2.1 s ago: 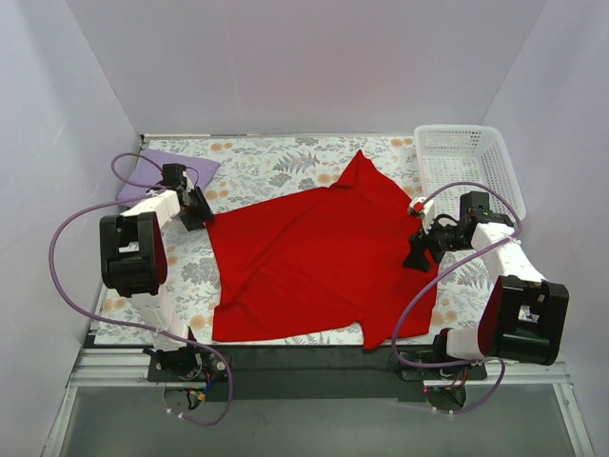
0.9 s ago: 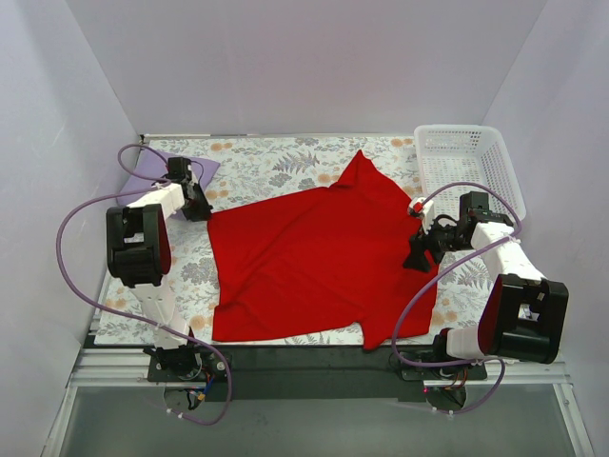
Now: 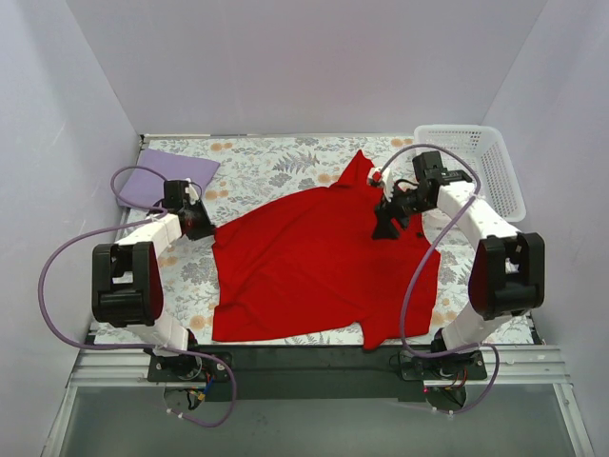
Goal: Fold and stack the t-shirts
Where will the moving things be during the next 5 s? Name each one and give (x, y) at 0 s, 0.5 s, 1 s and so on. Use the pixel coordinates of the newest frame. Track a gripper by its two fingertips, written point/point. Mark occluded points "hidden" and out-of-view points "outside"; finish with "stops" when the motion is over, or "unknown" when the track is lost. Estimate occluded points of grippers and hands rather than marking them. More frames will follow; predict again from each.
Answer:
red t-shirt: (326, 260) (326, 260) (326, 263) (326, 272) (326, 270) (326, 270) (326, 270) (326, 269) (322, 256) (338, 182) (358, 216)
robot's left gripper: (213, 232)/(215, 231) (212, 224)/(213, 224) (209, 225)/(211, 224) (202, 230)/(204, 229) (202, 231)/(204, 230) (203, 232)/(205, 231) (204, 233)/(206, 232) (204, 233)/(206, 232) (204, 216)/(206, 215) (151, 130)/(153, 130) (80, 160)/(82, 161)
robot's right gripper: (372, 237)/(378, 222) (364, 186)/(375, 179) (370, 195)/(370, 195) (376, 222)/(382, 218) (374, 182)/(383, 177) (373, 184)/(383, 178) (370, 179)/(378, 175) (372, 178)/(372, 178) (371, 155)/(371, 155) (468, 79)/(468, 79) outside

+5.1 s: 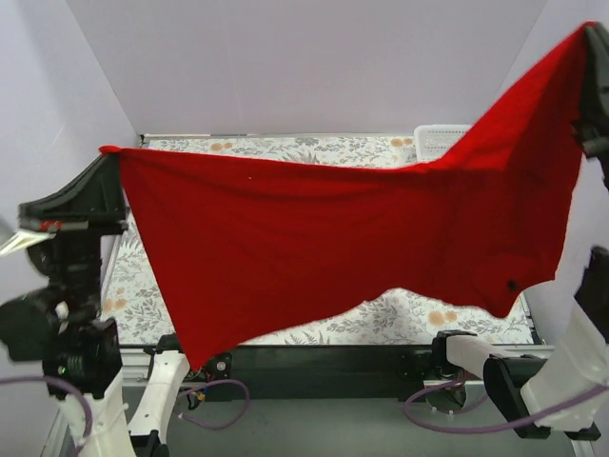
red t-shirt: (362, 224) (318, 255) (316, 249) (316, 243) (316, 246) (316, 253) (316, 259) stops
robot's left gripper: (109, 146)/(112, 146) (196, 181)/(197, 180) (210, 184)/(212, 183) (210, 177)/(212, 177) (208, 181)/(209, 180) (204, 192)/(206, 192) (200, 199)/(202, 198) (202, 205)/(203, 204) (192, 212)/(208, 204) (205, 212)/(221, 208) (214, 219)/(229, 215)
robot's right gripper: (587, 15)/(587, 15) (402, 108)/(402, 108) (376, 134)/(376, 134) (386, 135)/(386, 135) (390, 152)/(390, 152) (395, 164)/(395, 164) (397, 177)/(397, 177) (398, 187)/(398, 187) (397, 197)/(397, 197) (395, 199)/(395, 199) (384, 180)/(384, 180)

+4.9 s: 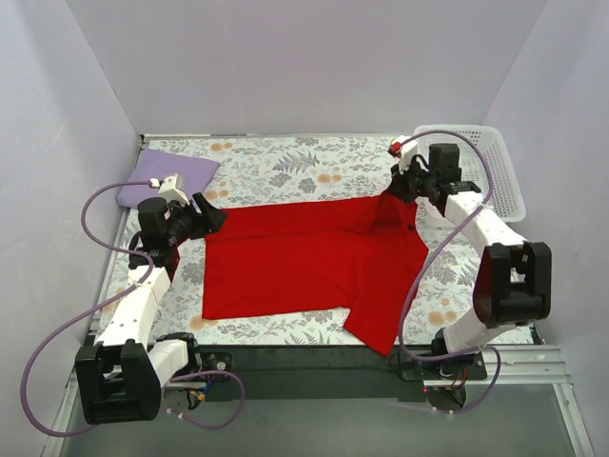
robot's left gripper: (211, 217)/(226, 213) (217, 221)/(232, 217) (220, 223)/(234, 220) stops
robot's right gripper: (389, 189)/(389, 189) (378, 173)/(378, 173) (374, 180)/(385, 172) (364, 205)/(373, 200) (361, 210)/(370, 208) (358, 208)/(365, 206) (349, 197)/(355, 196) (346, 194)/(352, 193) (343, 172)/(349, 170) (362, 202)/(365, 200) (362, 210)/(364, 209)

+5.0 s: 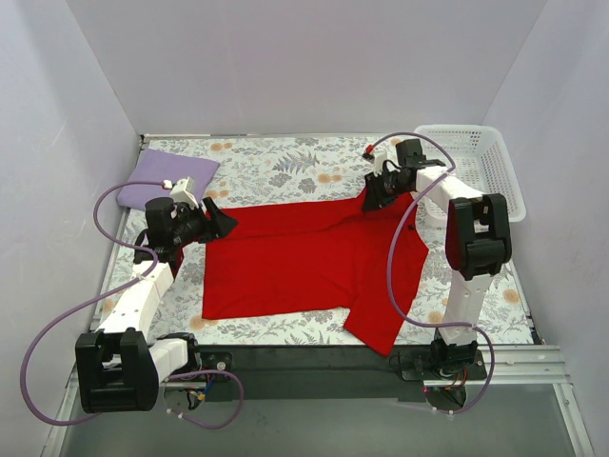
robot's right gripper: (362, 210)/(364, 208) (358, 215)/(360, 214) (358, 219)/(360, 217) (353, 206)/(357, 204) (357, 214)/(364, 209) (356, 215)/(363, 211) (357, 211)/(358, 211) (347, 193)/(347, 193) (337, 189)/(342, 185) (373, 178)/(380, 175) (370, 182)/(378, 179)

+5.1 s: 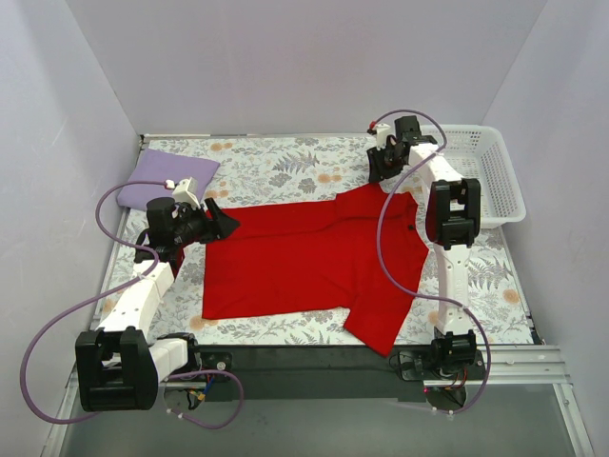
robot's right gripper: (370, 182)/(378, 179) (373, 182)/(373, 182) (379, 182)/(379, 182) (379, 197)/(379, 197) (381, 207)/(381, 207) (386, 221)/(386, 221) (391, 235)/(391, 235) (396, 235)/(396, 235) (393, 237)/(395, 232) (357, 247)/(359, 238) (354, 247)/(356, 238)

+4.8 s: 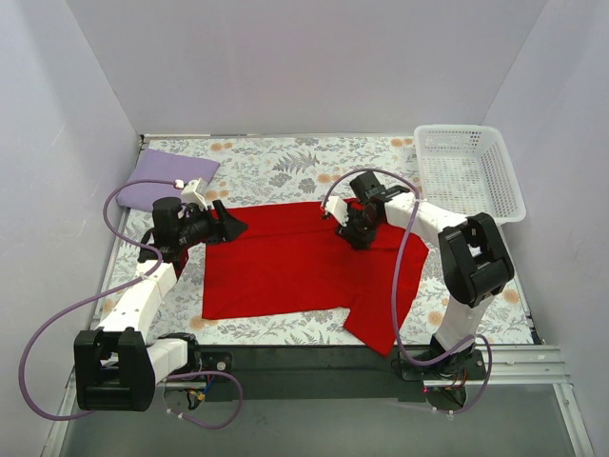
robot's left gripper: (234, 226)/(247, 225) (234, 227)/(248, 226) (235, 227)/(248, 226) (235, 227)/(248, 226) (235, 227)/(249, 226) (235, 227)/(249, 226) (236, 227)/(249, 226) (236, 227)/(249, 226) (236, 227)/(250, 226) (233, 226)/(248, 225) (217, 232)/(233, 227)
robot's right gripper: (355, 249)/(358, 239) (354, 246)/(356, 241) (352, 244)/(352, 244) (345, 242)/(345, 242) (348, 244)/(351, 237) (383, 259)/(385, 252) (386, 256)/(387, 254) (388, 255)/(388, 255) (389, 260)/(389, 260) (385, 245)/(391, 236) (390, 232)/(396, 226)

